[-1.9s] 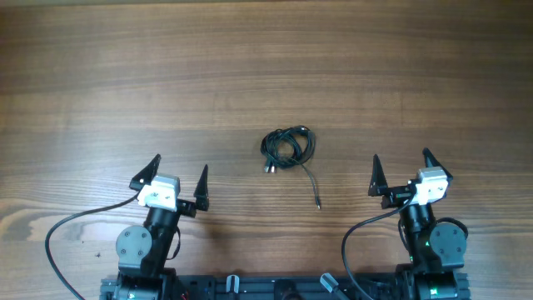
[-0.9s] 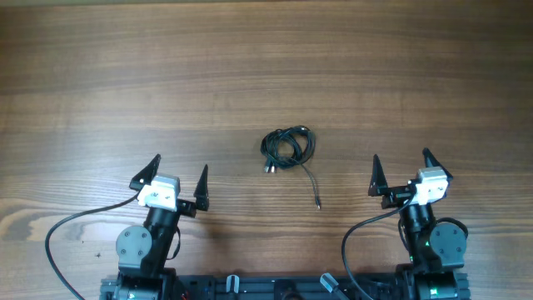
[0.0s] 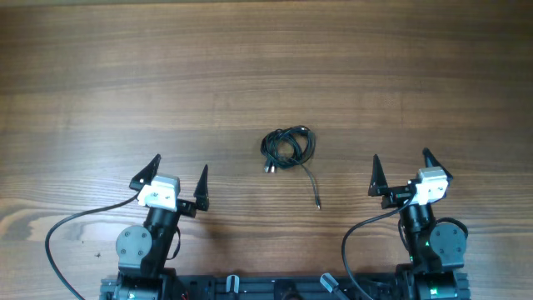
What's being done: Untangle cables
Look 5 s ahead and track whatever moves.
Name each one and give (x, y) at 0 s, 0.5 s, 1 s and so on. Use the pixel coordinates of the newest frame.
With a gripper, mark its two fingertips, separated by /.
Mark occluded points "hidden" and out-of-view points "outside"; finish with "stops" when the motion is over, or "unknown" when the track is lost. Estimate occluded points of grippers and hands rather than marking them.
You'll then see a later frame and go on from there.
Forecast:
thin black cable: (289, 147) (289, 147) (289, 147) (289, 147) (291, 147) (295, 149) (294, 150) (294, 147) (298, 144) (287, 148) (273, 156)
black cable with long tail: (291, 156) (291, 156) (291, 156) (291, 156) (292, 157) (296, 159) (294, 162) (292, 160) (298, 156) (294, 158) (275, 166)
black USB cable: (285, 149) (285, 149) (285, 149) (285, 149) (286, 150) (289, 151) (288, 151) (288, 148) (292, 145) (280, 148) (263, 152)
robot's left gripper: (160, 156)/(204, 165) (162, 159)/(203, 164) (160, 163)/(200, 160) (162, 165)/(203, 155) (185, 133)/(220, 119) (262, 152)/(281, 146) (282, 137)/(286, 136) (255, 155)/(277, 151) (275, 144)/(286, 142) (303, 142)/(304, 142) (245, 146)/(245, 146)
robot's right gripper: (376, 156)/(423, 150) (376, 156)/(423, 150) (374, 161)/(419, 155) (373, 145)/(418, 139) (353, 142)/(391, 137) (353, 139)/(390, 139) (336, 137)/(368, 135) (316, 141)/(344, 139) (316, 140)/(345, 139) (322, 140)/(354, 139) (363, 147)/(398, 165)

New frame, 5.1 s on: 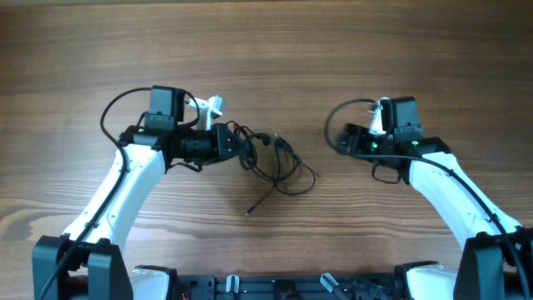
thin black cable: (272, 158) (287, 148) (326, 160) (329, 158) (318, 153) (306, 148) (298, 144) (291, 140) (288, 137) (291, 136) (290, 130)
black cable with long tail: (270, 168) (286, 163) (323, 177) (326, 170) (309, 165) (291, 159) (271, 161) (250, 167) (239, 171) (244, 170) (258, 169)
black USB cable: (261, 152) (279, 142) (317, 150) (320, 152) (298, 152) (276, 152) (252, 152) (229, 152) (215, 152) (217, 152) (219, 151)
robot's left gripper: (247, 147)/(247, 147) (275, 134)/(275, 134) (235, 156)/(238, 155) (268, 140)/(287, 140) (296, 159)/(312, 157) (297, 161)/(297, 161) (155, 140)/(155, 140) (158, 124)/(160, 122) (232, 135)/(255, 126) (261, 151)/(276, 149) (274, 136)/(274, 136)
robot's right gripper: (340, 140)/(374, 149) (303, 147)/(314, 144) (365, 155)/(366, 155) (354, 152)/(354, 152) (338, 151)/(338, 151) (346, 158)/(346, 158) (398, 158)/(399, 158) (378, 131)/(382, 134) (349, 138)/(362, 143) (350, 139)/(364, 144) (344, 144)/(360, 149)

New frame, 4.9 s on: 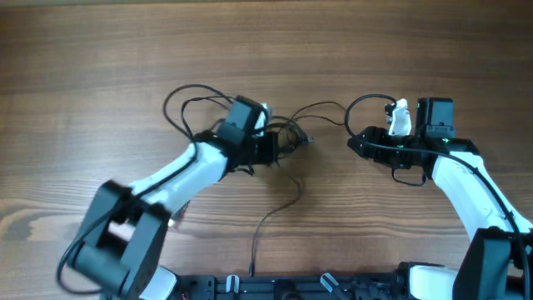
thin black cable: (293, 129) (278, 135) (277, 136) (277, 136) (277, 115) (266, 120) (255, 126) (244, 128) (259, 129) (265, 129) (266, 129)
black cable with long tail: (261, 169) (245, 167) (245, 167) (245, 167) (255, 163) (250, 166) (246, 169) (242, 171) (254, 176) stops
black USB cable: (221, 150) (213, 154) (213, 154) (213, 154) (215, 150) (212, 154) (208, 158) (197, 163) (208, 169) stops
robot's left gripper: (279, 152)/(279, 152) (201, 122)/(215, 114) (229, 139)/(241, 134) (230, 137)/(241, 133) (236, 144)/(248, 139) (264, 152)/(280, 154) (263, 138)/(270, 140) (179, 139)/(181, 138) (245, 146)/(262, 145) (261, 149)/(275, 149) (253, 159)/(265, 155)
robot's right gripper: (349, 143)/(365, 149) (295, 131)/(314, 126) (294, 136)/(308, 133) (294, 132)/(299, 131) (292, 109)/(292, 108) (283, 117)/(283, 117) (276, 123)/(276, 123) (281, 128)/(281, 128) (271, 129)/(271, 129) (270, 130)/(271, 130) (272, 118)/(272, 118)

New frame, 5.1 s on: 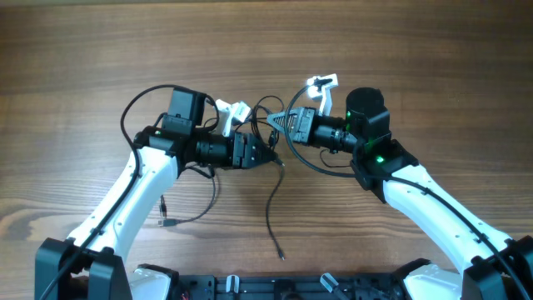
thin black cable: (266, 129) (268, 123) (266, 132) (268, 137) (266, 135) (265, 133) (266, 133) (261, 130) (243, 146) (241, 147) (239, 148)
black cable with long tail: (257, 178) (257, 178) (257, 183) (263, 187) (263, 187) (263, 188) (263, 188) (258, 183) (253, 193) stops
black USB cable: (209, 173) (209, 173) (209, 175) (211, 177) (211, 177) (210, 177) (210, 177) (208, 177) (198, 183) stops
robot's left gripper: (259, 158)/(272, 156) (274, 147)/(274, 147) (250, 145)/(262, 144) (238, 155)/(258, 153) (230, 152)/(253, 149) (191, 146)/(227, 128) (215, 135)/(250, 121) (256, 140)/(256, 140) (230, 136)/(232, 136) (209, 146)/(209, 146) (208, 160)/(208, 159)
robot's right gripper: (269, 118)/(269, 118) (268, 120)/(268, 120) (268, 129)/(269, 129) (321, 161)/(335, 165) (296, 139)/(312, 142) (292, 145)/(311, 149) (290, 146)/(309, 150) (290, 147)/(309, 151) (260, 138)/(274, 137) (255, 146)/(273, 146) (246, 151)/(252, 150)

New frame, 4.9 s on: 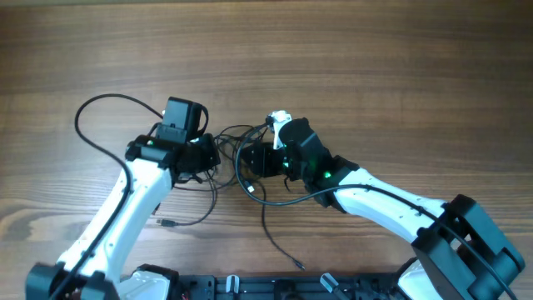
thin black cable: (239, 148) (239, 149) (258, 154) (366, 154) (298, 158) (295, 160) stops
black cable with long tail: (253, 193) (253, 193) (260, 200) (260, 190) (252, 177) (257, 178) stops
black USB cable: (198, 185) (198, 185) (212, 189) (204, 183) (198, 188) (199, 193) stops
robot's left gripper: (207, 157)/(207, 157) (225, 151)/(230, 149) (252, 161)/(265, 158) (222, 165)/(222, 164) (214, 160)/(215, 160) (225, 166)/(225, 165) stops
robot's right gripper: (243, 152)/(254, 151) (244, 155)/(245, 155) (267, 127)/(267, 127) (437, 97)/(437, 98) (372, 123)/(382, 134) (285, 149)/(307, 146) (278, 114)/(308, 111) (273, 158)/(297, 163) (275, 155)/(296, 161) (281, 141)/(306, 143) (277, 162)/(301, 169)

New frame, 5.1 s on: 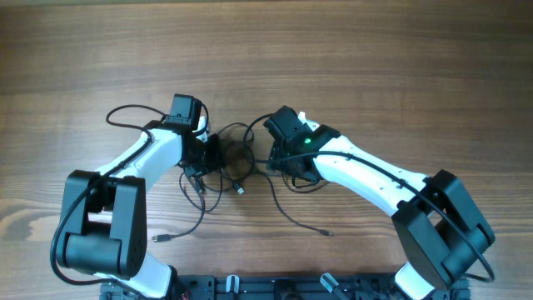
thin black cable: (293, 161) (293, 161) (291, 159) (291, 152) (311, 148) (408, 132) (510, 96) (476, 116) (472, 119) stops
black cable with long tail: (257, 178) (257, 178) (257, 178) (257, 178) (259, 177) (263, 175) (263, 175) (263, 175) (291, 183) (290, 189) (290, 190)
black USB cable: (199, 193) (199, 193) (199, 193) (199, 193) (200, 194) (202, 194) (202, 194) (202, 194) (223, 184) (211, 189) (208, 193)
robot's left gripper: (222, 166)/(224, 165) (222, 165)/(224, 164) (222, 166)/(224, 164) (222, 166)/(224, 165) (221, 166)/(225, 164) (221, 167)/(225, 165) (221, 167)/(225, 165) (221, 167)/(225, 165) (256, 164)/(265, 163) (220, 168)/(234, 163) (207, 168)/(222, 160)
robot's right gripper: (275, 161)/(300, 168) (272, 163)/(297, 172) (281, 162)/(287, 164) (284, 154)/(290, 156) (332, 133)/(332, 133) (456, 129)/(456, 129) outside (477, 86)/(504, 117) (357, 101)/(389, 115) (264, 154)/(297, 150) (255, 149)/(285, 150)

